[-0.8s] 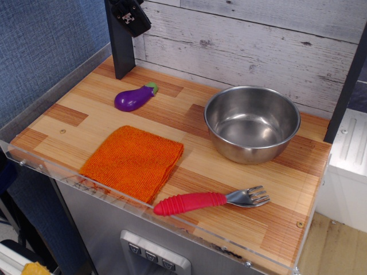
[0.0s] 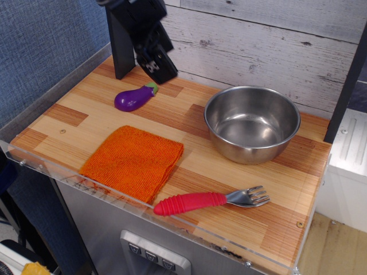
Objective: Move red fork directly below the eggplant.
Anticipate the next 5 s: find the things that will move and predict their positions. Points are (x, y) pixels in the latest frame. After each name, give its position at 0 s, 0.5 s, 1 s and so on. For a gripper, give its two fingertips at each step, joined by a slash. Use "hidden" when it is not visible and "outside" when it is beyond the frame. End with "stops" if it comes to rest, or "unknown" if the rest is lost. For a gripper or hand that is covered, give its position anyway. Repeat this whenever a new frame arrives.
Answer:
red-handled fork: (211, 200) (211, 200) (211, 200) (211, 200) (210, 200) (208, 199) (206, 198) (213, 170) (220, 141) (195, 94) (149, 35)
black robot gripper: (166, 82)/(170, 77) (163, 136)/(167, 130) (172, 180)/(175, 174) (196, 207)/(199, 200) (199, 214)/(203, 205) (194, 216)/(199, 203) (188, 218)/(194, 200) (187, 189)/(195, 172) (187, 159)/(195, 145) (163, 111)/(171, 98) (123, 49)/(131, 38)

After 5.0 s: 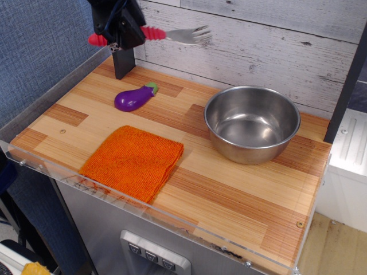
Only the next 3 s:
red-handled fork: (149, 35) (140, 65) (130, 96) (128, 111) (131, 112) (131, 109) (131, 109)
black robot gripper: (123, 49)/(131, 38) (117, 78)/(125, 68) (111, 108)/(118, 98) (111, 123)/(117, 113) (115, 126)/(120, 115) (119, 125)/(124, 110) (122, 129)/(126, 105)

